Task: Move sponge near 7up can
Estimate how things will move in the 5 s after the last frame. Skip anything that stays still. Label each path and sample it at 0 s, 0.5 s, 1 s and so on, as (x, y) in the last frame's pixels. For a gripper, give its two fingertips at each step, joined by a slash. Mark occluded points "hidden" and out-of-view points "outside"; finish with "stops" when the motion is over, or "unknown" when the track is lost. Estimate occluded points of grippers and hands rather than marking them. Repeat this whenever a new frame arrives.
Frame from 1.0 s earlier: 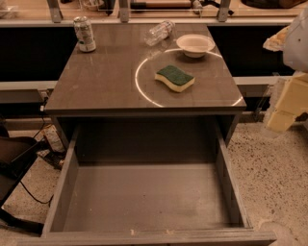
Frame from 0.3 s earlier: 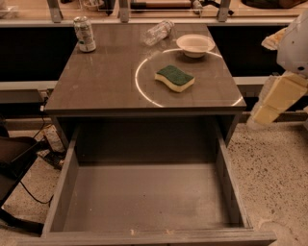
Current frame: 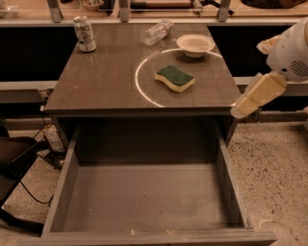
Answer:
robot gripper: (234, 113)/(258, 46) (216, 92)/(250, 45) (205, 79)/(244, 45) (204, 79)/(243, 45) (195, 85)/(233, 52) (183, 91)/(220, 61) (174, 93)/(209, 65) (166, 92)/(199, 66) (163, 91)/(192, 69) (166, 87)/(188, 70) (168, 84)/(184, 71)

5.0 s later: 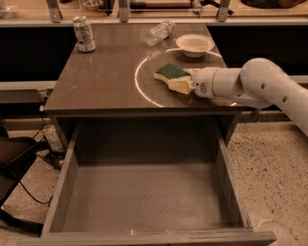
green and yellow sponge: (173, 76) (172, 74) (169, 67) (158, 36) (135, 17) (132, 19) (126, 25) (118, 30) (111, 35) (108, 41) (107, 44)
robot gripper: (168, 84)/(184, 71) (168, 81)/(183, 69) (165, 74)/(180, 62) (153, 43)/(168, 31) (131, 23)/(144, 12) (128, 25)/(141, 14) (121, 31)/(134, 21) (114, 36)/(126, 26) (106, 40)/(118, 30) (103, 45)/(115, 36) (102, 48)/(114, 38)

